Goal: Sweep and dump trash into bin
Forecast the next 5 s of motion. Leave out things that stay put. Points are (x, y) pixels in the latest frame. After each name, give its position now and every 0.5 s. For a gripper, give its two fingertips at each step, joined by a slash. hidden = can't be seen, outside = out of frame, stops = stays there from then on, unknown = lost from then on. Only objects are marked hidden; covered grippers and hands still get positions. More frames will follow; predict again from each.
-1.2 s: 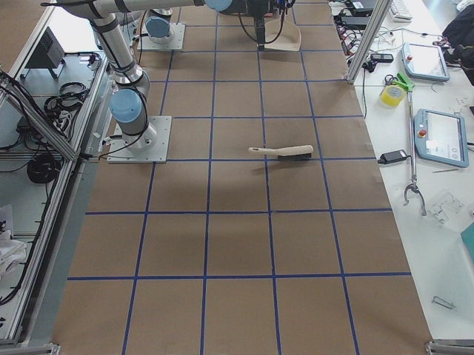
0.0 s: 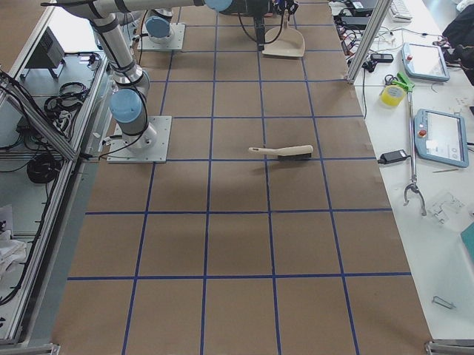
robot's left gripper: (283, 22)/(288, 21) (283, 22)/(288, 22) (282, 22)/(288, 22) (282, 23)/(287, 23) (281, 22)/(288, 22) (281, 16)/(292, 16) (281, 2)/(293, 3) outside outside outside outside

